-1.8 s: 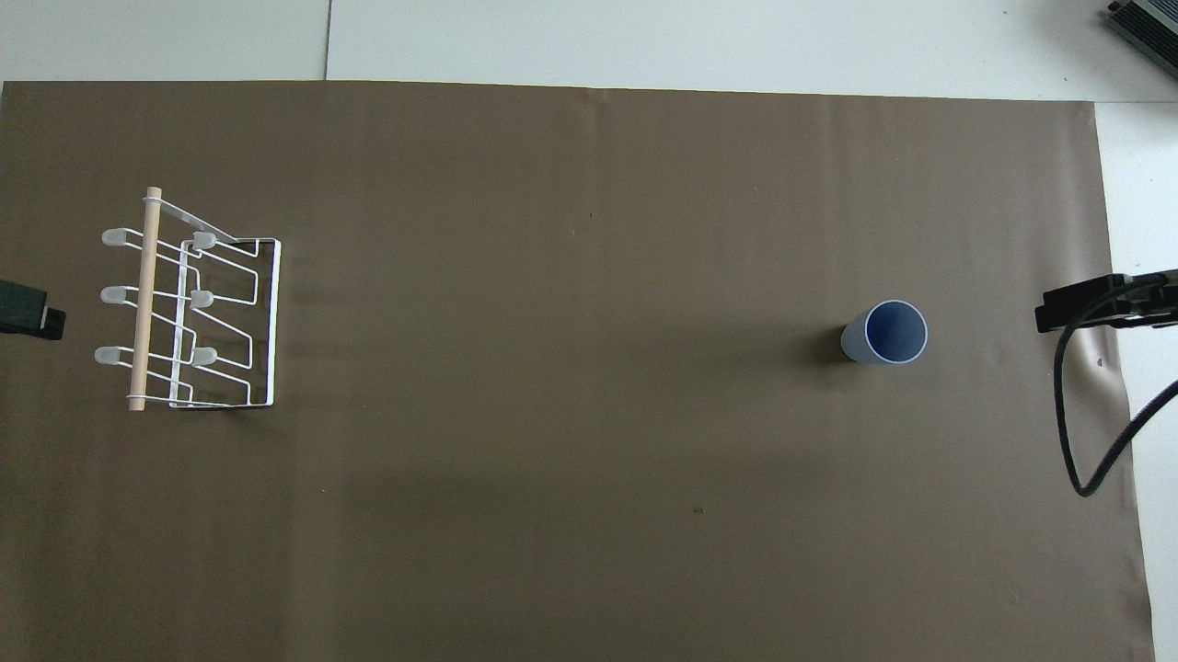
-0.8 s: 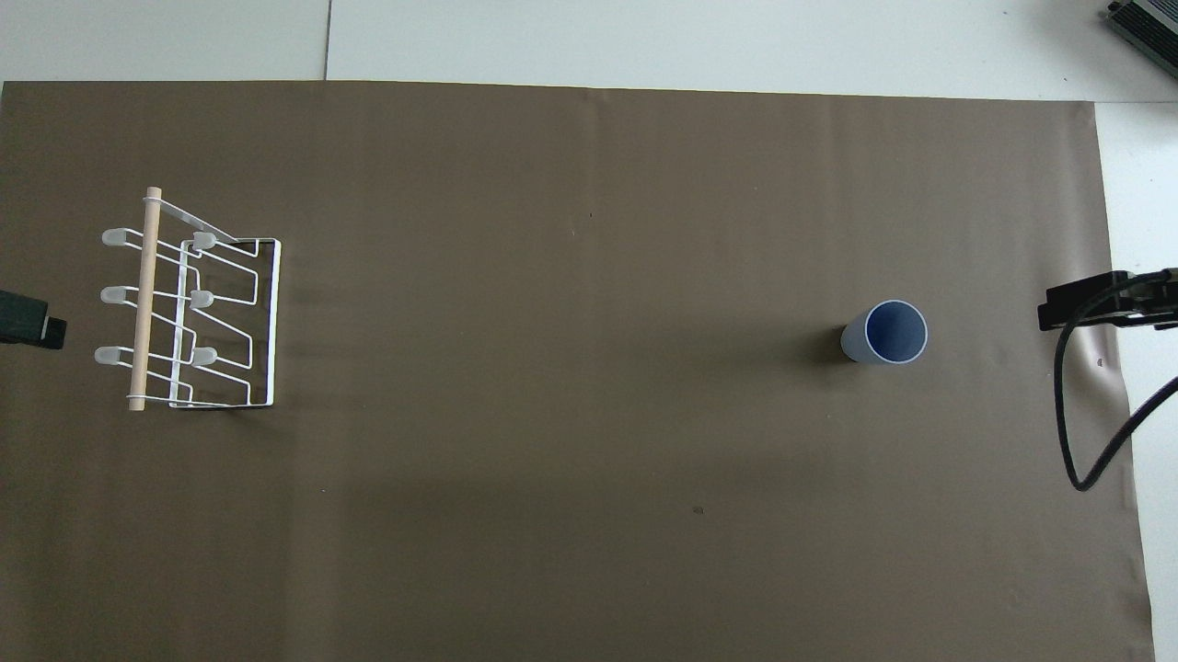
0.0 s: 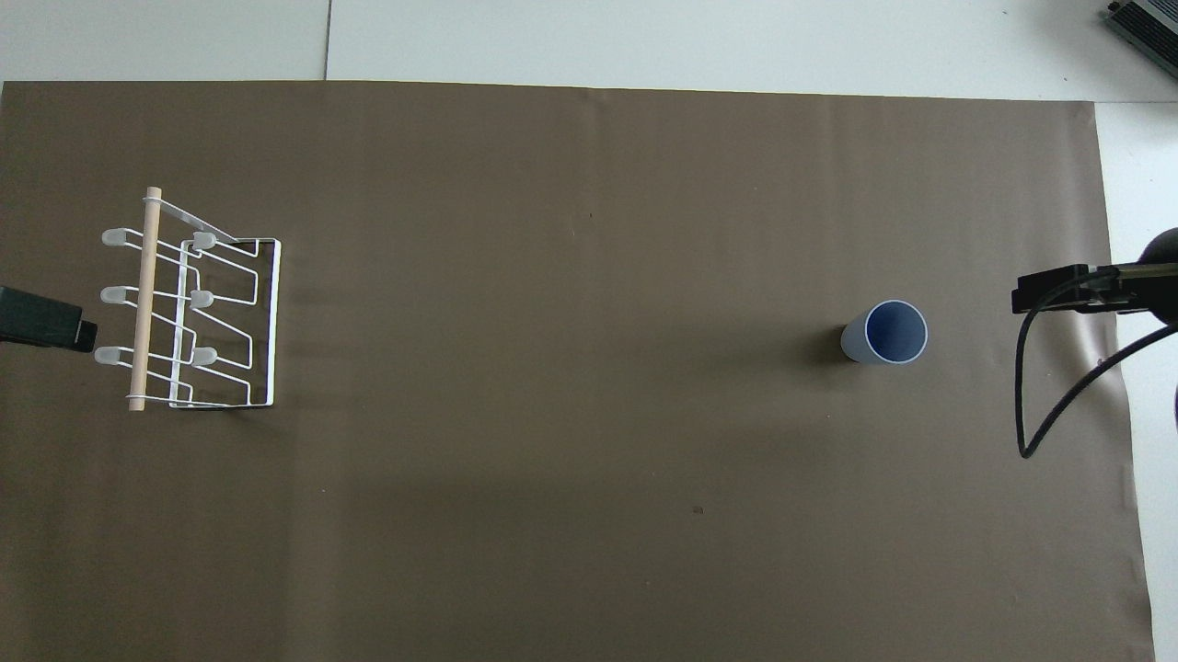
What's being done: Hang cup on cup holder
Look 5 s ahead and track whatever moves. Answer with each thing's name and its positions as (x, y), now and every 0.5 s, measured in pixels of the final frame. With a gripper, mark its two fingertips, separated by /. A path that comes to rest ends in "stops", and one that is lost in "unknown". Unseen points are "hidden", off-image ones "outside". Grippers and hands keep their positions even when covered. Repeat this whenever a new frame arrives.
light blue cup: (885, 333) (885, 333) (885, 333) (885, 333) (885, 330) (887, 307) (860, 264) (809, 231) (761, 213) (735, 200) (657, 190)
robot's left gripper: (81, 335)/outside (74, 335)/outside (67, 334)/outside (67, 335)/outside (61, 335)/outside (69, 336)/outside (71, 337)/outside (81, 333)/outside (93, 298)/outside (112, 278)/(22, 230) (197, 301)/(133, 221)
robot's right gripper: (1065, 292)/(976, 294) (1002, 294)/(930, 305) (975, 311)/(907, 322) (953, 323)/(898, 331) (918, 327)/(914, 328) (923, 308)/(920, 309) (900, 264)/(897, 264) (849, 235)/(846, 235) (793, 224)/(792, 222) (769, 220)/(770, 218) (661, 208)/(661, 206)

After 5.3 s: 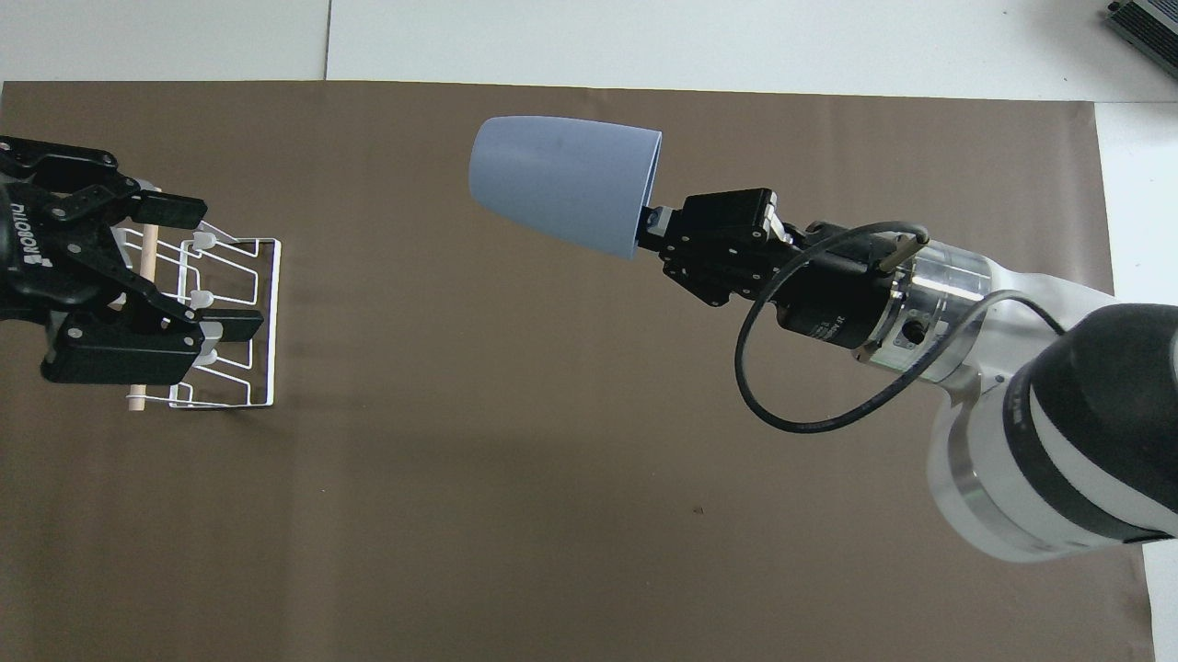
light blue cup: (567, 184) (561, 189) (512, 264) (503, 274) (506, 274) (508, 274) (510, 274) (518, 272) (530, 278) (526, 277) (479, 275)
robot's left gripper: (247, 317)/(193, 218) (252, 315)/(213, 187) (327, 297)/(288, 161) (425, 281)/(389, 154) (472, 317)/(443, 198) (517, 331)/(486, 213) (519, 328)/(489, 218) (524, 329)/(494, 224) (533, 331)/(505, 234) (531, 332)/(503, 235) (460, 321)/(433, 231)
robot's right gripper: (611, 221)/(612, 219) (600, 245)/(600, 243) (565, 283)/(564, 282) (559, 289)/(558, 288) (562, 288)/(561, 287) (563, 288)/(562, 287) (566, 288)/(565, 287) (571, 287)/(569, 283) (584, 296)/(574, 273) (602, 299)/(592, 267) (688, 300)/(657, 277)

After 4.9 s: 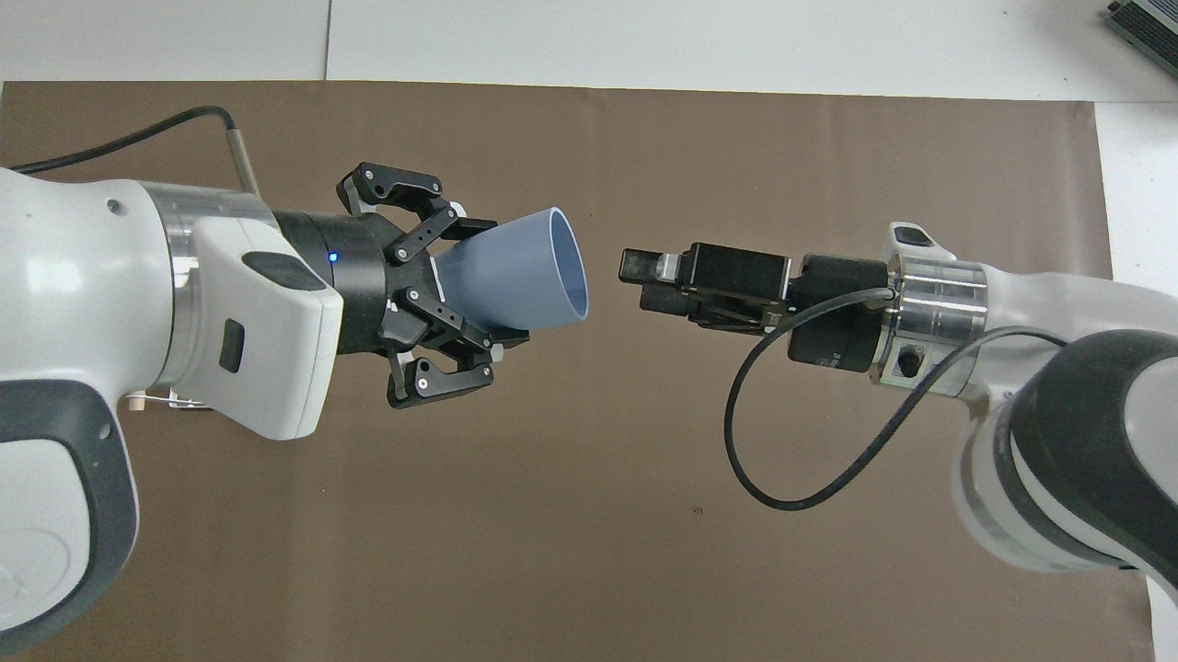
light blue cup: (508, 274) (376, 281) (310, 282) (204, 250) hidden hidden hidden hidden hidden hidden (228, 254)
robot's left gripper: (482, 322)/(454, 230) (355, 333)/(332, 248) (247, 329)/(230, 252) (178, 290)/(171, 215) (132, 259)/(148, 187) (139, 240)/(163, 174) (164, 243)/(191, 182) (160, 256)/(187, 197) (162, 260)/(190, 201) (162, 262)/(195, 193) (152, 255)/(168, 176)
robot's right gripper: (670, 297)/(644, 271) (793, 309)/(736, 302) (924, 305)/(849, 310) (1004, 295)/(916, 300) (1140, 296)/(1036, 292) (1137, 313)/(1035, 304) stops

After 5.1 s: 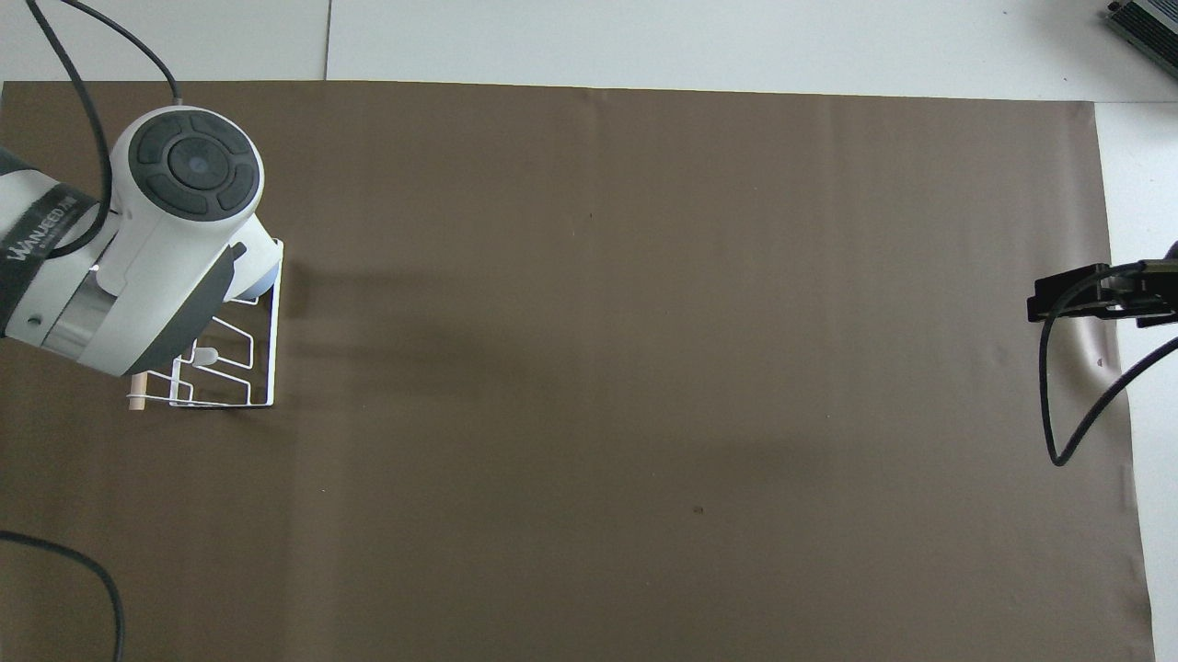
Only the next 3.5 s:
robot's left gripper: (150, 259)/(153, 176) (166, 300)/(103, 228) (160, 335)/(56, 313) (92, 326)/outside (69, 334)/outside (50, 334)/outside (28, 337)/outside (23, 338)/outside

